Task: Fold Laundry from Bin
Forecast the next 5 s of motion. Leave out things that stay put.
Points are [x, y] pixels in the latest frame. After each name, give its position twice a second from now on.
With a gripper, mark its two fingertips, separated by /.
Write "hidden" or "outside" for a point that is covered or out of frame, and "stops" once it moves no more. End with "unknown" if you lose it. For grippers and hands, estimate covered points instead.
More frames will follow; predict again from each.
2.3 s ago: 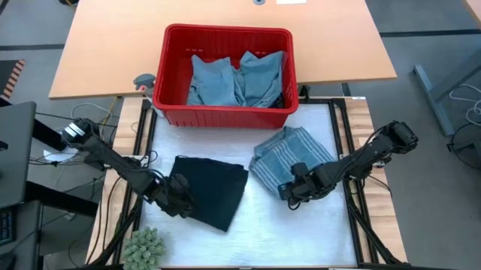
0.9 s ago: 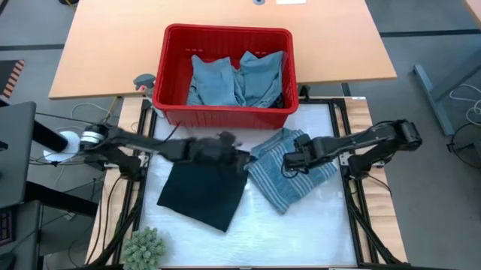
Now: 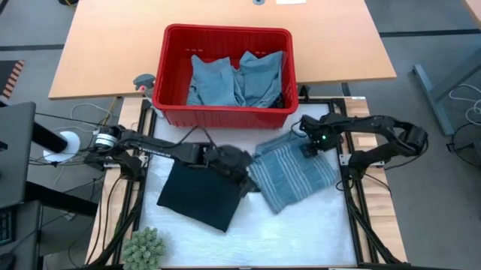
folded blue striped garment: [291, 170] [286, 178] [286, 178] [285, 178] [285, 178] [280, 176] stops
robot's left gripper: [258, 185]/[261, 190] [251, 187]/[256, 190] [257, 198]/[263, 199] [249, 203]/[257, 205] [246, 192]/[258, 191] [246, 184]/[257, 183] [249, 180]/[253, 179] [250, 182]/[255, 182] [243, 184]/[255, 184] [245, 183]/[250, 184] [257, 186]/[257, 186]
robot's right gripper: [314, 157]/[324, 153] [310, 169]/[321, 167] [310, 169]/[321, 166] [309, 168]/[320, 165] [309, 168]/[320, 165] [303, 166]/[314, 165] [299, 168]/[308, 166] [298, 161]/[308, 160] [296, 171]/[307, 169] [295, 175]/[297, 175] [292, 172]/[293, 172]

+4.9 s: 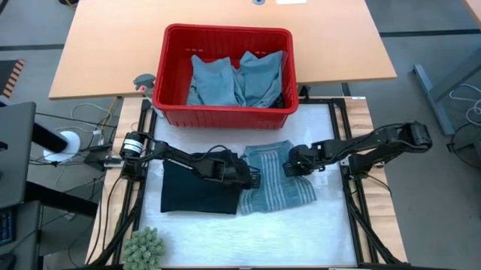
folded blue striped garment: [276, 177] [284, 175] [274, 168] [224, 167] [202, 174] [199, 180] stops
robot's left gripper: [254, 185]/[254, 185] [270, 183]/[270, 183] [261, 175]/[261, 175] [217, 157]/[217, 157] [186, 167]/[186, 167] [172, 177]/[173, 177] [172, 174]/[176, 175] [174, 170]/[177, 171] [169, 173]/[172, 175] [161, 166]/[171, 174] [180, 154]/[186, 162]
robot's right gripper: [293, 174]/[293, 174] [291, 167]/[292, 167] [277, 156]/[278, 156] [240, 168]/[240, 167] [226, 181]/[226, 181] [227, 181]/[230, 179] [229, 174]/[238, 169] [214, 166]/[222, 162] [216, 186]/[224, 180] [217, 186]/[225, 181] [216, 166]/[224, 161]

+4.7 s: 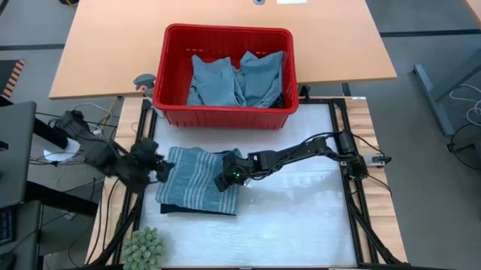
folded blue striped garment: [199, 180] [199, 180] [201, 180] [201, 180] [202, 180] [202, 180] [203, 180] [213, 183] [227, 186] [236, 188] [236, 188]
folded black garment: [201, 184] [201, 184] [201, 184] [201, 184] [201, 184] [201, 184] [202, 185] [212, 187] [224, 189] [232, 191] [232, 191]
robot's left gripper: [164, 157]/[174, 164] [187, 163]/[192, 170] [186, 162]/[191, 166] [181, 162]/[187, 164] [185, 163]/[190, 166] [186, 163]/[191, 165] [186, 164]/[191, 166] [196, 166]/[201, 169] [228, 170]/[233, 174] [220, 164]/[224, 171] [188, 165]/[191, 170]
robot's right gripper: [216, 183]/[224, 178] [216, 162]/[224, 157] [216, 164]/[224, 159] [216, 162]/[224, 159] [211, 154]/[219, 149] [200, 187]/[207, 178] [203, 187]/[210, 177] [249, 145]/[258, 133] [256, 158]/[265, 146] [259, 176]/[266, 165] [223, 189]/[223, 188]

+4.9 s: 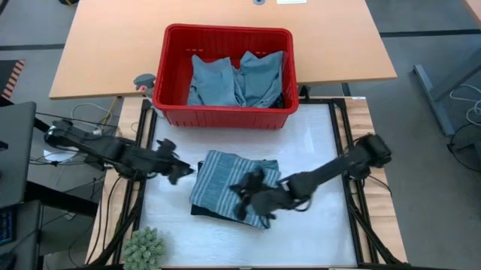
folded blue striped garment: [236, 188] [237, 188] [262, 184] [273, 181] [274, 181] [274, 181] [274, 181] [282, 180] [297, 179] [300, 179] [298, 174]
folded black garment: [232, 191] [232, 191] [258, 187] [268, 184] [268, 184] [268, 184] [268, 184] [277, 185] [292, 187] [295, 187] [293, 181]
robot's left gripper: [191, 166]/[195, 171] [177, 160]/[179, 165] [178, 160]/[181, 165] [181, 159]/[184, 165] [185, 162]/[189, 169] [194, 167]/[199, 173] [218, 183]/[219, 183] [244, 196]/[244, 196] [264, 224]/[264, 224] [252, 172]/[252, 172] [250, 171]/[250, 171]
robot's right gripper: [230, 187]/[230, 186] [212, 196]/[213, 196] [250, 196]/[251, 195] [253, 184]/[253, 184] [249, 221]/[250, 220] [259, 215]/[259, 214] [279, 208]/[279, 208] [293, 217]/[293, 217] [311, 231]/[311, 231] [320, 241]/[320, 241] [327, 219]/[327, 219]

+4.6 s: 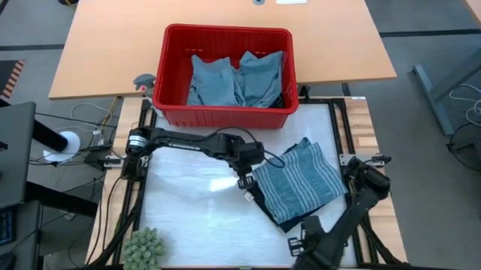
folded blue striped garment: [300, 179] [298, 173] [296, 166] [295, 159] [300, 161] [305, 162] [310, 164] [309, 160] [309, 154] [309, 151] [312, 150]
folded black garment: [295, 187] [293, 180] [292, 172] [290, 165] [295, 167] [300, 168] [304, 170] [304, 168] [308, 161] [308, 159] [309, 157]
robot's left gripper: [249, 169]/[249, 169] [251, 173]/[251, 173] [252, 187]/[252, 187] [259, 185]/[259, 185] [272, 188]/[272, 188] [309, 194]/[309, 194] [267, 187]/[267, 187] [235, 147]/[235, 147] [224, 135]/[224, 135] [210, 139]/[210, 139] [177, 116]/[177, 116]
robot's right gripper: [317, 238]/[317, 238] [328, 216]/[328, 216] [324, 188]/[324, 188] [332, 206]/[332, 206] [333, 218]/[333, 218] [334, 222]/[334, 222] [316, 239]/[317, 239] [312, 209]/[312, 209] [332, 195]/[332, 195] [324, 186]/[324, 186] [286, 192]/[286, 192]

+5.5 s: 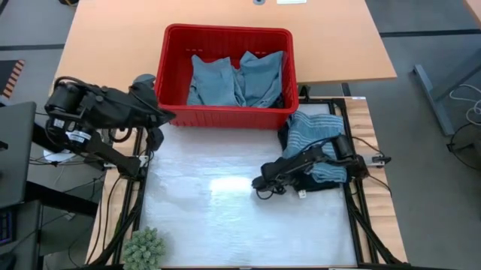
folded blue striped garment: [316, 148] [316, 126] stops
folded black garment: [311, 155] [310, 133] stops
crumpled plain blue garment: [234, 81] [233, 73] [232, 71] [232, 71] [232, 71] [230, 71] [229, 70] [229, 70] [229, 71] [230, 74] [232, 75]
robot's left gripper: [176, 115]/[176, 115] [180, 118]/[180, 118] [174, 120]/[174, 120] [160, 101]/[160, 101] [161, 92]/[161, 92] [163, 93]/[163, 93] [163, 94]/[163, 94] [163, 94]/[163, 94] [164, 95]/[164, 95] [164, 95]/[164, 95] [171, 98]/[171, 98]
robot's right gripper: [303, 173]/[303, 172] [301, 151]/[301, 151] [282, 149]/[283, 148] [300, 71]/[300, 71] [320, 63]/[320, 63] [293, 67]/[293, 67] [310, 61]/[310, 61] [292, 73]/[292, 73] [294, 75]/[294, 75] [288, 88]/[288, 88] [298, 83]/[299, 82]

